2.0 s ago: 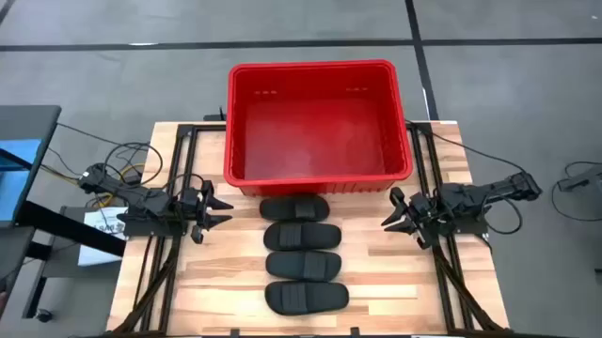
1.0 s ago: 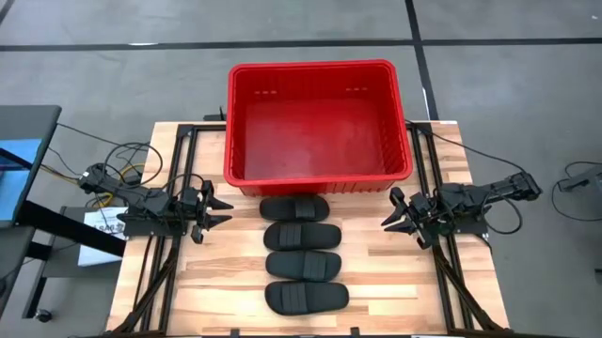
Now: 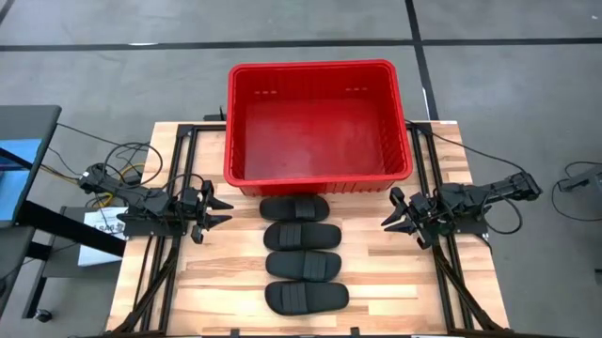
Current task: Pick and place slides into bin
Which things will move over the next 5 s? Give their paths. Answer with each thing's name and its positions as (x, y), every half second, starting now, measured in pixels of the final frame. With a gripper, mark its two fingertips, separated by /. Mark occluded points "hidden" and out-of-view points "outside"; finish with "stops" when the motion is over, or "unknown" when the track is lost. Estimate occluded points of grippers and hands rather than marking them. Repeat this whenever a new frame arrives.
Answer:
robot's left gripper: (234, 209)/(232, 217) (234, 209)/(232, 217) (234, 209)/(232, 217) (234, 207)/(233, 215) (230, 228)/(226, 235) (224, 210)/(219, 218) (225, 186)/(224, 199) (251, 186)/(251, 196) (261, 204)/(257, 211) (258, 221)/(250, 226) (267, 211)/(260, 216)

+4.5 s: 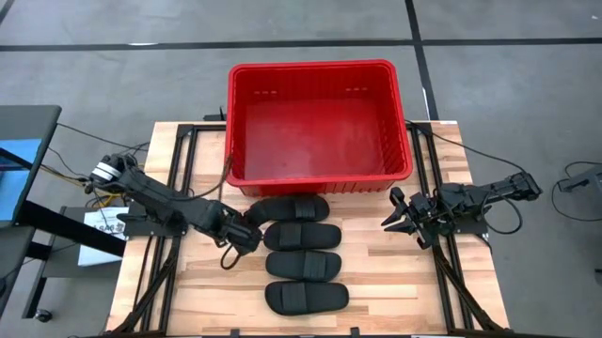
robot's left gripper: (258, 221)/(250, 226) (267, 211)/(260, 216) (265, 213)/(258, 216) (265, 215)/(257, 217) (271, 218)/(264, 221) (266, 211)/(259, 214) (265, 212)/(260, 214) (262, 213)/(262, 213) (265, 211)/(265, 211) stops

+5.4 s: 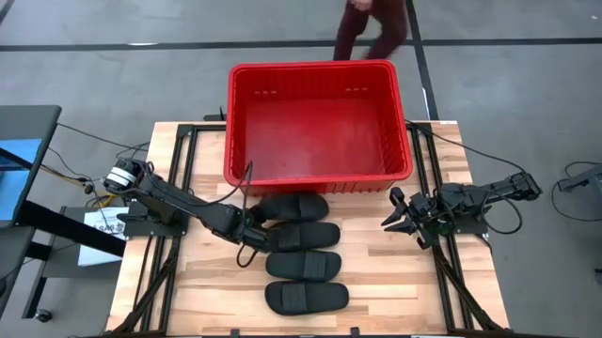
black slide sandal: (293, 207) (290, 207) (285, 207) (284, 211) (288, 201) (293, 150) (286, 101) (279, 96) (276, 102) (273, 115) (269, 121)
robot's left gripper: (262, 212)/(262, 212) (258, 211)/(258, 211) (250, 216)/(250, 216) (247, 223)/(247, 223) (249, 213)/(249, 213) (258, 176)/(258, 176) (262, 140)/(262, 140) (260, 125)/(260, 125) (266, 134)/(266, 134) (267, 142)/(267, 142) (265, 142)/(265, 142)

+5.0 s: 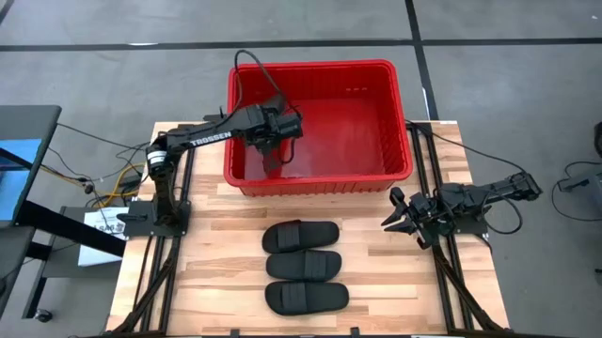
black slide sandal: (269, 121) (266, 124) (263, 122) (264, 124) (264, 130) (264, 129) (266, 134) stops
robot's left gripper: (265, 142)/(265, 142) (262, 141)/(262, 141) (260, 139)/(260, 139) (258, 142)/(258, 142) (262, 150)/(262, 150) (263, 148)/(263, 148) (263, 146)/(264, 150) (260, 146)/(262, 152) (264, 134)/(267, 141) (286, 102)/(289, 109) (268, 61)/(272, 69)

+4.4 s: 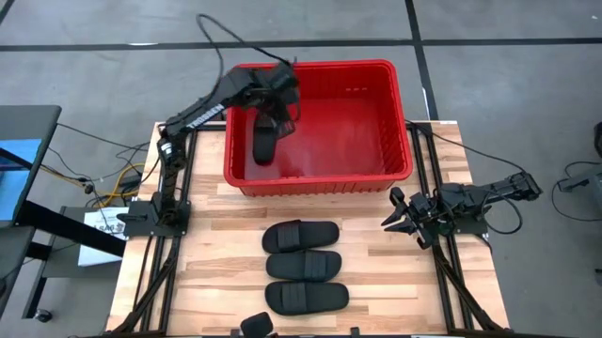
robot's left gripper: (281, 110)/(284, 117) (276, 65)/(281, 72) (245, 71)/(248, 80) (240, 104)/(241, 111) (196, 108)/(193, 116) (215, 125)/(212, 132) (193, 96)/(192, 104) (196, 128)/(194, 134) (211, 165)/(209, 169) (219, 200)/(217, 205) (226, 216)/(223, 221)

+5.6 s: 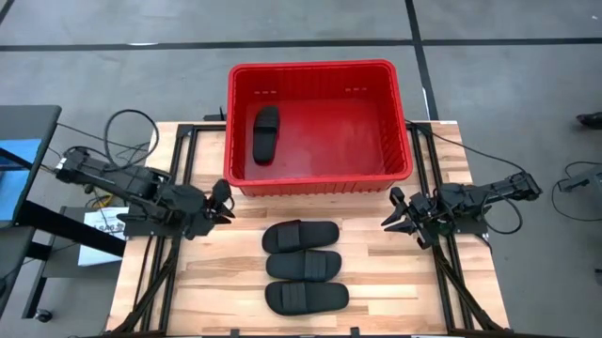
robot's left gripper: (235, 218)/(231, 221) (240, 231)/(237, 232) (249, 249)/(246, 250) (260, 257)/(257, 256) (265, 265)/(261, 265) (271, 264)/(267, 264) (276, 264)/(271, 265) (270, 264)/(263, 264) (271, 264)/(264, 265) (272, 266)/(265, 266) (275, 269)/(268, 269)

